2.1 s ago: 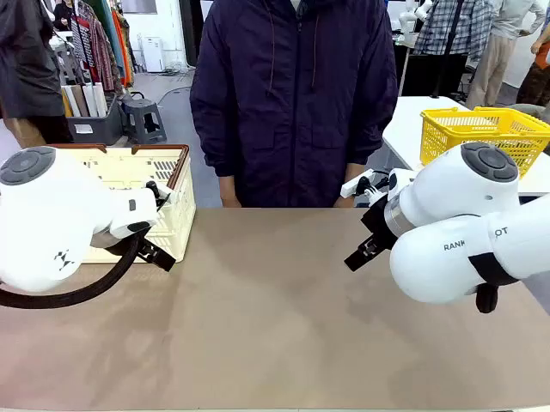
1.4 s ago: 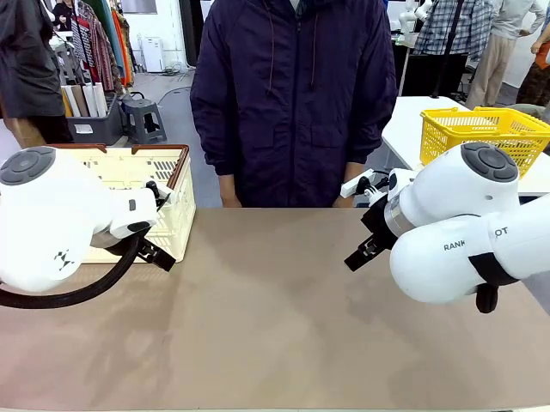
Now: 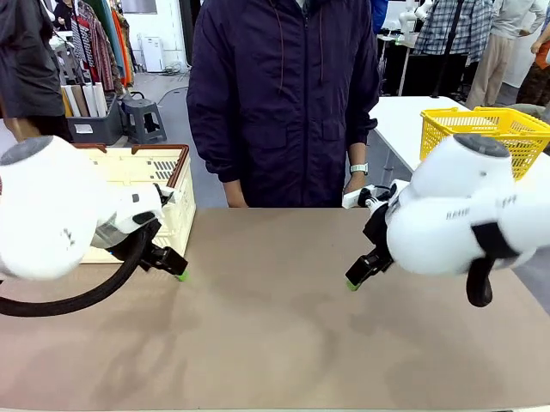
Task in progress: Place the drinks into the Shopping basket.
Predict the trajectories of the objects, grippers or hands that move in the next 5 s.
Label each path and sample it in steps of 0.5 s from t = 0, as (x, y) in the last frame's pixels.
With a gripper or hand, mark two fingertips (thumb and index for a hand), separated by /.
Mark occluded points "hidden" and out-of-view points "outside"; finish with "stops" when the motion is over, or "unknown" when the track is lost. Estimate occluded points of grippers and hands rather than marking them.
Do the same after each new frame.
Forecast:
blue and white drink can: hidden hidden hidden (486, 98) (428, 134) (366, 235) (352, 264) (359, 264) stops
hand on the left: (249, 218)/(242, 229) (250, 218)/(243, 229) (250, 218)/(243, 229) (247, 215)/(241, 227) (249, 214)/(242, 225) (246, 212)/(239, 223) (245, 211)/(238, 222) (244, 211)/(237, 222) (243, 211)/(236, 222) (239, 212)/(232, 223) (222, 214)/(215, 225)
hand on the right: (344, 197)/(349, 211) (396, 171)/(403, 180) (464, 137)/(479, 137) (480, 87)/(488, 71) (418, 133)/(447, 133) (350, 237)/(375, 252) (329, 267)/(358, 287) (333, 268)/(369, 289) (333, 268)/(371, 289) (332, 256)/(369, 272) (326, 217)/(349, 227)
robot's left gripper: (185, 277)/(153, 267) (159, 198)/(139, 220) outside outside outside stops
robot's right gripper: (380, 272)/(351, 287) (426, 239)/(402, 219) outside outside outside outside outside outside outside outside (465, 253)/(455, 220)

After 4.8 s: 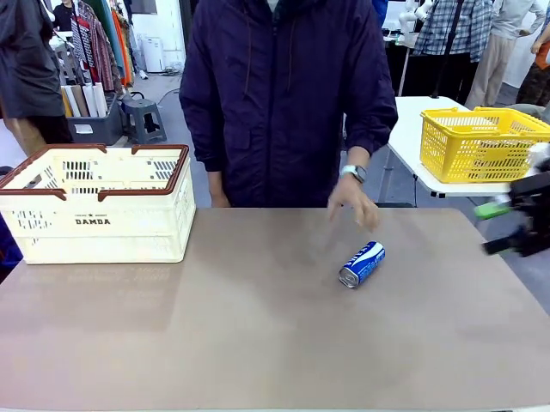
blue and white drink can: hidden hidden hidden hidden hidden hidden hidden (435, 93) (335, 126) (290, 126) (271, 120)
hand on the left: (231, 213)/(224, 224) (209, 215)/(202, 226) (207, 215)/(200, 226) (214, 215)/(207, 226) (234, 213)/(227, 225) (245, 210)/(240, 223) (250, 209)/(244, 221) (254, 206)/(249, 217) (274, 177)/(274, 185) (280, 131)/(281, 140) (284, 107)/(279, 114)
hand on the right: (330, 219)/(363, 227) (321, 215)/(329, 227) (315, 215)/(324, 227) (375, 168)/(386, 173) (449, 135)/(464, 139) (466, 132)/(481, 134) (461, 102)/(478, 94) (425, 82)/(449, 69) (329, 104)/(347, 115) (287, 97)/(299, 118) (282, 93)/(279, 129)
robot's right gripper: (487, 251)/(479, 215) outside outside outside (444, 242)/(418, 236) (438, 247)/(412, 246) (424, 254)/(390, 248) (480, 233)/(444, 221) outside (493, 233)/(461, 225) (376, 232)/(347, 239)

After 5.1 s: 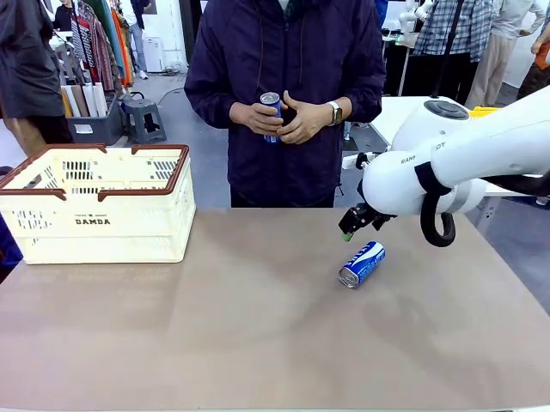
blue and white drink can: (362, 264) (362, 264) (362, 264) (362, 264) (362, 264) (362, 264) (362, 264) (361, 264) (377, 258) (405, 248) (433, 237)
blue and white drink can: (271, 118) (274, 118) (277, 118) (280, 121) (281, 123) (280, 124) (280, 125) (282, 130) (283, 133) stops
hand on the left: (285, 106)/(278, 112) (289, 103)/(280, 110) (292, 103)/(285, 111) (295, 105)/(289, 114) (297, 107)/(291, 116) (296, 108)/(290, 118) (296, 105)/(290, 119) (296, 111)/(289, 125) (297, 114)/(289, 127) stops
hand on the right: (286, 93)/(279, 132) (283, 114)/(269, 140) (284, 119)/(270, 142) (287, 121)/(273, 143) (288, 122)/(275, 145) (287, 123)/(274, 146) (287, 124)/(274, 148) (289, 129)/(276, 153) (293, 145)/(284, 166) (297, 169)/(295, 183) (302, 193)/(307, 201)
robot's right gripper: (376, 229)/(346, 237) (372, 230)/(345, 239) (374, 229)/(372, 244) (367, 237)/(392, 260) (364, 231)/(387, 256) (355, 242)/(379, 266) (350, 256)/(377, 278) (351, 259)/(374, 277) (353, 264)/(370, 276) (363, 245)/(378, 258) (427, 236)/(431, 248)

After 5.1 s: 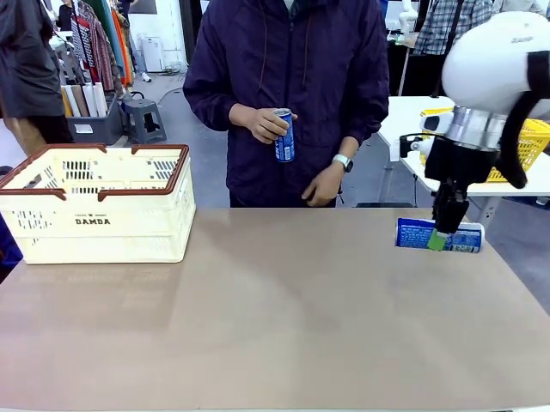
blue and white drink can: (439, 235) (468, 239) (460, 242) (435, 244) (404, 246) (374, 247) (317, 263) (264, 272) (254, 285) (246, 295) (233, 303)
blue and white drink can: (284, 135) (266, 127) (180, 156) (133, 200) (96, 247) (58, 294) stops
hand on the left: (297, 117)/(288, 126) (280, 106)/(267, 118) (197, 136)/(166, 150) (151, 171)/(107, 185) (115, 206)/(58, 220) (79, 241)/(9, 255) (164, 182)/(129, 196) (200, 210)/(188, 221) (205, 215)/(197, 227) (207, 215)/(200, 227) (209, 216)/(202, 228)
hand on the right: (303, 197)/(309, 204) (332, 209)/(337, 221) (324, 211)/(330, 223) (321, 211)/(327, 223) (319, 211)/(326, 223) (317, 210)/(324, 222) (314, 212)/(321, 224) (312, 214)/(319, 226) (309, 215)/(317, 227) (309, 215)/(316, 227) (314, 213)/(322, 225)
robot's right gripper: (434, 238)/(433, 249) (469, 243)/(449, 245) (466, 248)/(445, 250) (365, 246)/(342, 238) (371, 253)/(347, 244) (381, 255)/(356, 244) (304, 273)/(278, 266) (263, 275)/(237, 268) (265, 289)/(240, 282) (252, 304)/(228, 297) (241, 309)/(217, 303)

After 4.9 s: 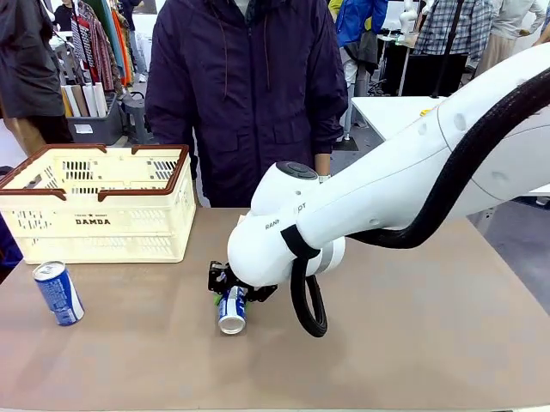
green drink can: hidden hidden hidden hidden hidden (486, 117) (467, 157) (456, 209) (448, 250) stops
hand on the left: (205, 216)/(198, 227) (225, 217)/(218, 228) (248, 214)/(241, 226) (255, 213)/(248, 225) (253, 212)/(247, 224) (253, 212)/(246, 224) (251, 212)/(244, 224) (247, 210)/(240, 222) (241, 210)/(234, 222) (232, 212)/(225, 224) (213, 213)/(206, 225)
hand on the right: (312, 215)/(320, 227) (324, 208)/(332, 221) (409, 132)/(423, 130) (486, 135)/(501, 136) (489, 131)/(500, 128) (485, 114)/(496, 105) (459, 154)/(483, 152) (446, 208)/(471, 207) (420, 244)/(444, 245) (344, 211)/(354, 214) (304, 208)/(311, 217)
robot's left gripper: outside outside outside outside outside outside outside outside (81, 239)/(32, 281) (151, 272)/(105, 306) (210, 275)/(163, 304)
robot's right gripper: (240, 310)/(216, 304) (246, 309)/(214, 301) (258, 289)/(218, 278) (343, 224)/(314, 193) (500, 221)/(502, 167) (514, 238)/(524, 185) (515, 233)/(525, 180) stops

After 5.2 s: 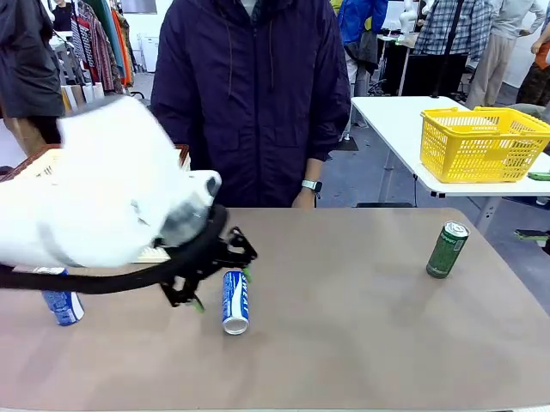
blue and white drink can: (235, 303) (235, 303) (235, 303) (235, 303) (234, 300) (229, 284) (223, 268) (186, 241) (146, 210) (95, 164) (60, 159)
hand on the left: (204, 213)/(197, 225) (202, 213)/(195, 225) (202, 213)/(195, 225) (211, 213)/(204, 225) (228, 213)/(221, 225) (237, 213)/(230, 225) (247, 213)/(240, 225) stops
hand on the right: (292, 210)/(299, 222) (301, 211)/(308, 223) (309, 212)/(316, 224) (313, 211)/(320, 223) (318, 210)/(325, 222) (328, 210)/(335, 222) (338, 210)/(345, 222) (338, 210)/(345, 222) (339, 210)/(346, 222) (342, 207)/(349, 219) (343, 206)/(350, 218)
robot's left gripper: (249, 279)/(204, 305) (258, 288)/(214, 297) (268, 294)/(226, 300) (256, 306)/(216, 313) (254, 305)/(216, 311) (248, 304)/(224, 307) (238, 268)/(212, 270) (177, 218)/(142, 217) (180, 227)/(146, 225) (113, 168)/(79, 168) (73, 168)/(45, 170)

